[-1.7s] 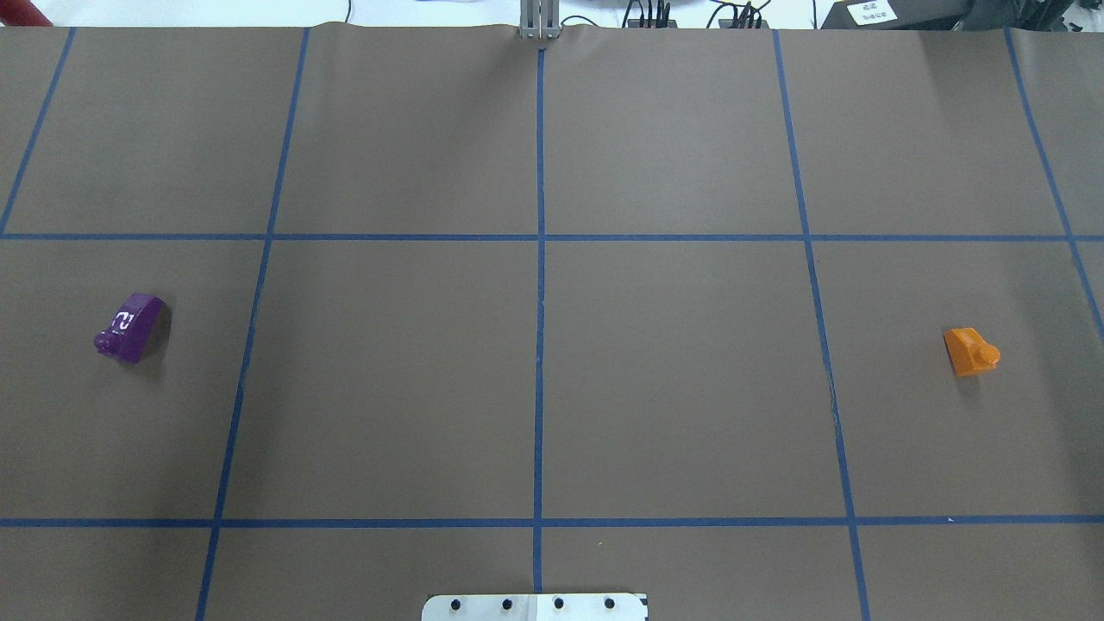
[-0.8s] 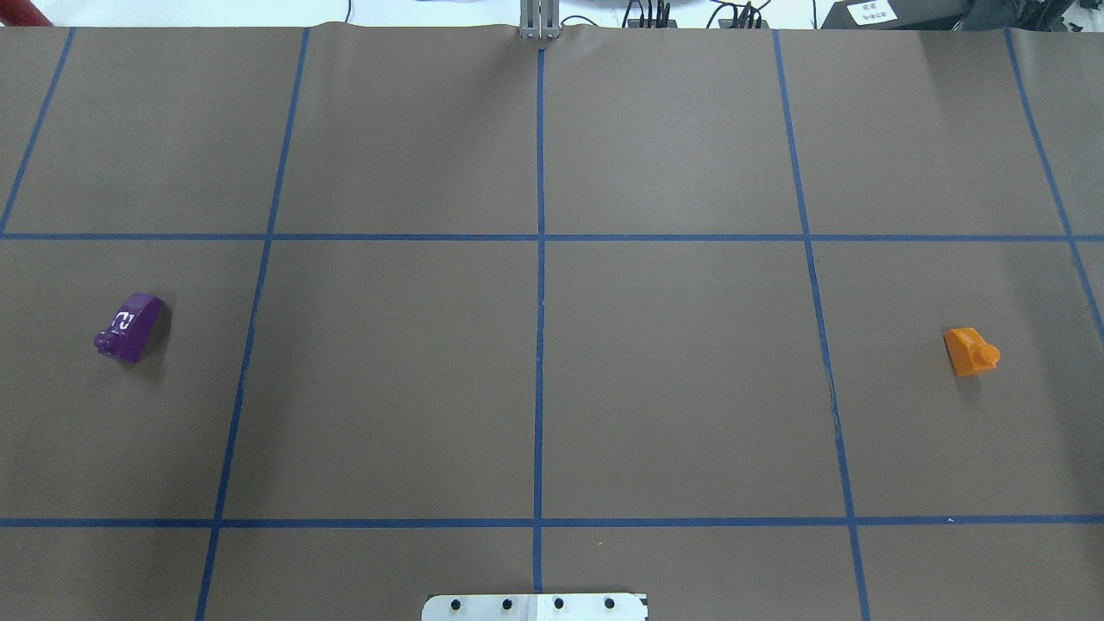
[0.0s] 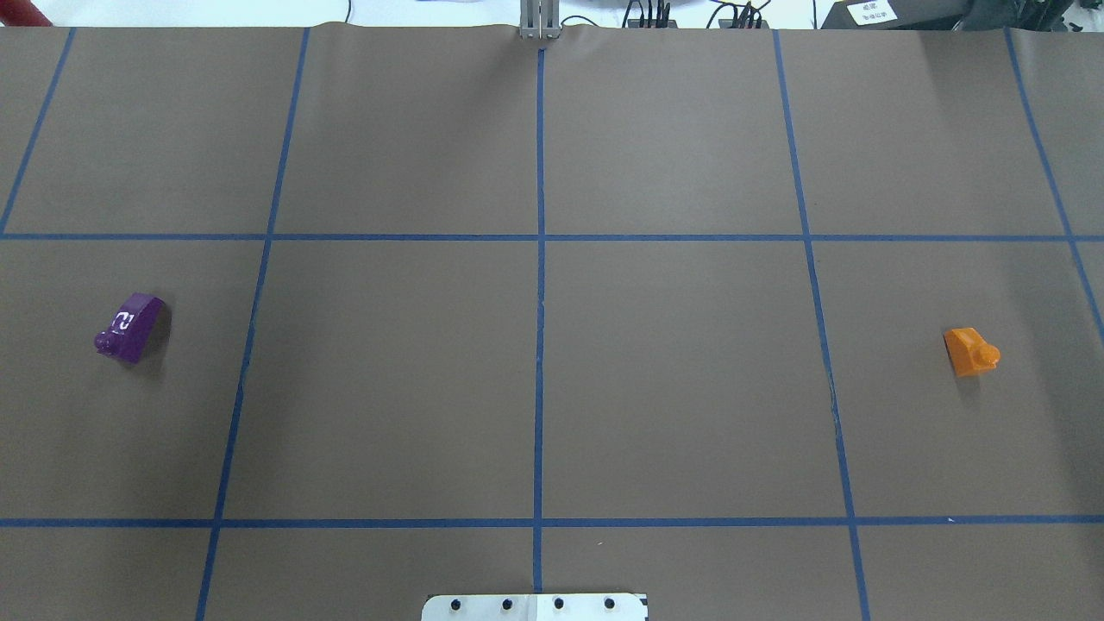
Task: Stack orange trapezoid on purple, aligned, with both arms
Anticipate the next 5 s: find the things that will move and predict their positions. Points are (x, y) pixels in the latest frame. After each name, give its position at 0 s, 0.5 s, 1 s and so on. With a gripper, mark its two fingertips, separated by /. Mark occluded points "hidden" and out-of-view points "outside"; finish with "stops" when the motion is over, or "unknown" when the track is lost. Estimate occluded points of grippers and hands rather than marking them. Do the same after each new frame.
purple trapezoid block: (131, 326) (131, 326) (131, 326) (131, 326) (131, 326) (132, 326) (145, 326) (247, 322) (350, 318) (452, 315) (523, 324)
robot's left gripper: outside outside outside outside/(37, 289) (69, 329)/(130, 342) (101, 338)/(153, 354) (125, 340)/(150, 349) (158, 334)/(179, 340) (276, 303)/(300, 305) (447, 335)/(472, 336) (517, 346)/(541, 346)
robot's right gripper: outside outside outside outside (1083, 255)/outside stops

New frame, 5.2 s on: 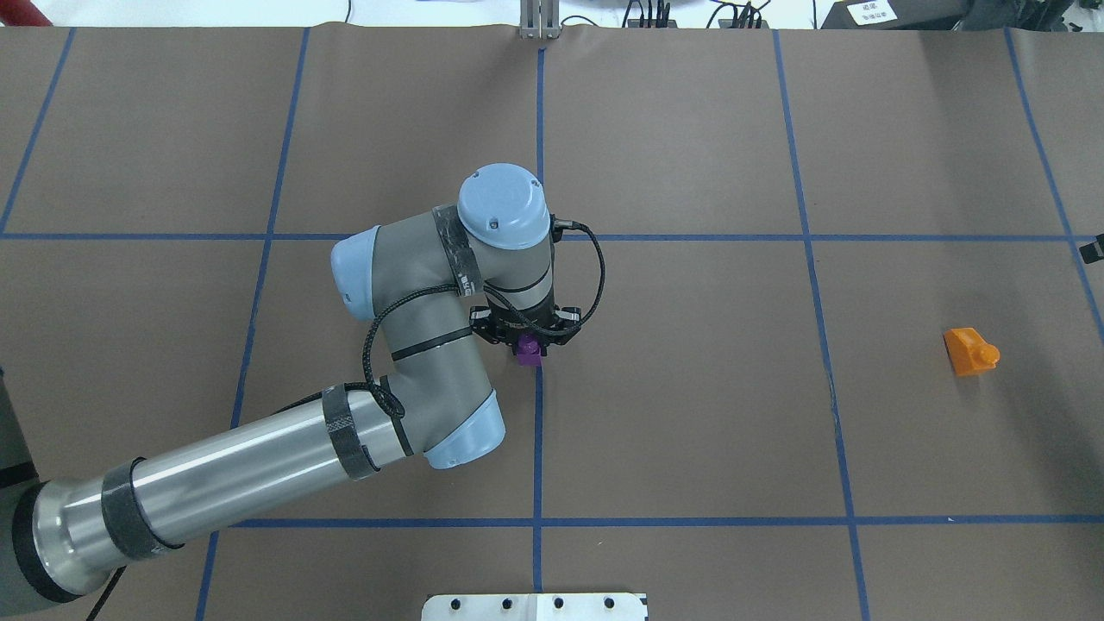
robot's left gripper: (521, 351)/(545, 352) (524, 354)/(548, 356) (528, 356)/(552, 357) (527, 359)/(556, 361) (516, 351)/(571, 353) (439, 292)/(510, 299) (153, 189)/(223, 216) (53, 164)/(122, 196) stops
robot's right gripper: (1082, 257)/outside (1083, 257)/outside (1083, 257)/outside (1084, 258)/outside (1083, 258)/outside (1060, 263)/outside (996, 308)/(1061, 307) (958, 341)/(1020, 334) (958, 354)/(1010, 348) (958, 361)/(1005, 355) (961, 366)/(994, 361)

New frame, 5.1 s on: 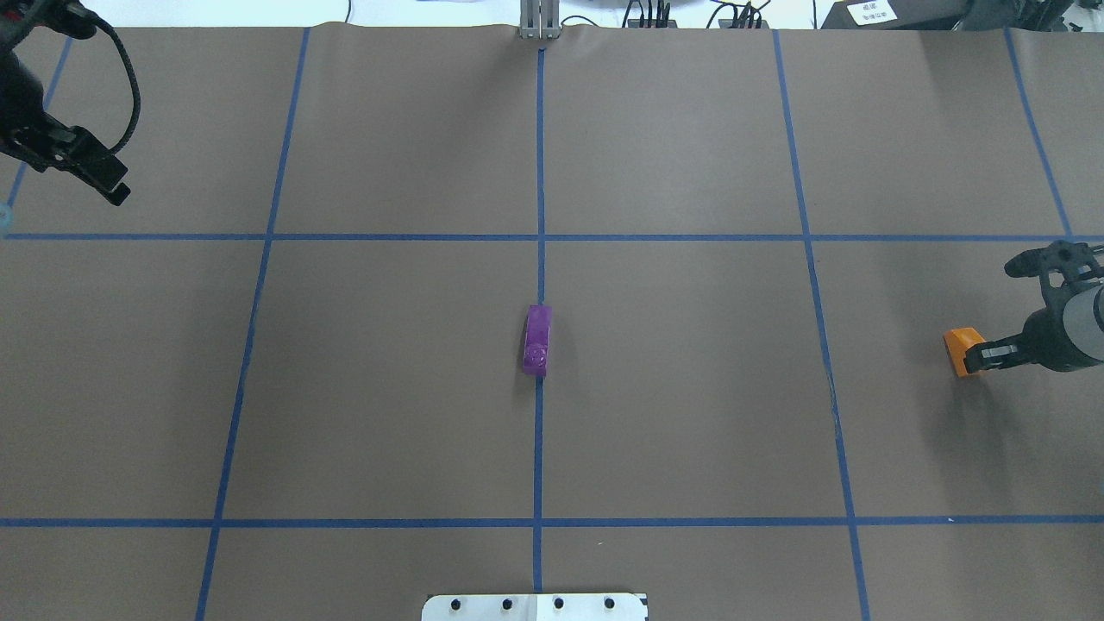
orange trapezoid block: (971, 352) (958, 342) (900, 298) (759, 281) (623, 300) (557, 309) (543, 317) (536, 320) (534, 323) (535, 329) (536, 332)
robot's left gripper: (54, 167)/(123, 198) (53, 168)/(122, 199) (14, 172)/(83, 203) outside outside outside outside outside outside stops
robot's right gripper: (963, 366)/(991, 362) (959, 363)/(981, 360) (900, 310)/(925, 308) (745, 292)/(772, 293) (592, 311)/(620, 313) (537, 320)/(564, 323) (529, 331)/(556, 333) (515, 333)/(541, 334) (519, 335)/(545, 336) (519, 343)/(544, 344) (518, 346)/(544, 347)

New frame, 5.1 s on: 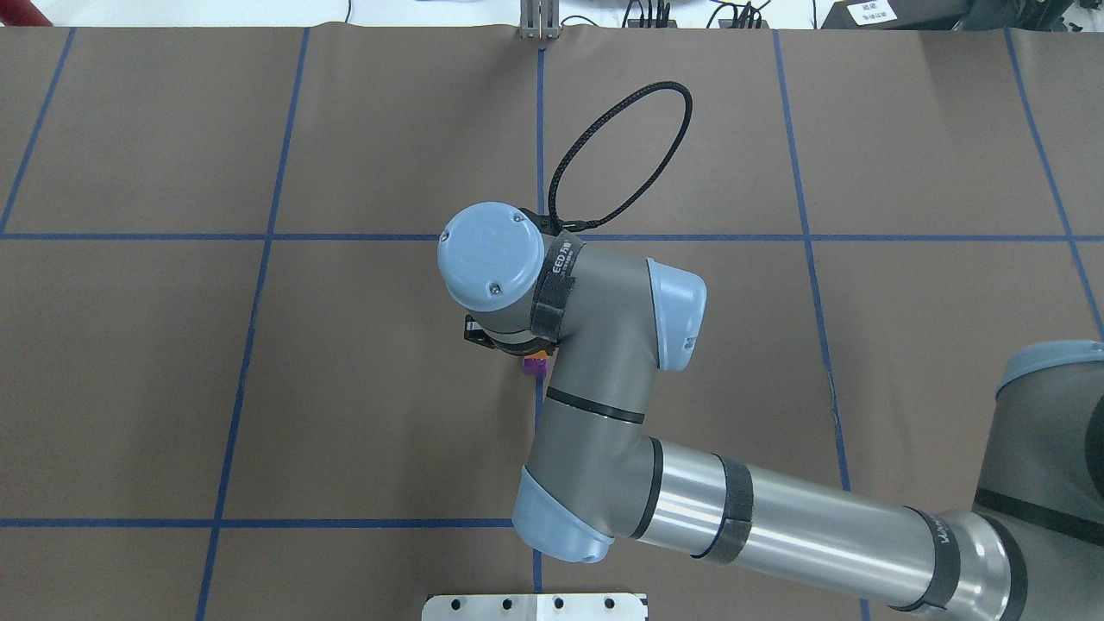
robot's right gripper: (519, 346)/(545, 347) (521, 349)/(547, 350) (521, 352)/(546, 352) (522, 357)/(547, 357) (519, 358)/(547, 358) (495, 347)/(563, 347) (531, 266)/(603, 268) (741, 197)/(813, 187) (1000, 171)/(1066, 150) outside outside

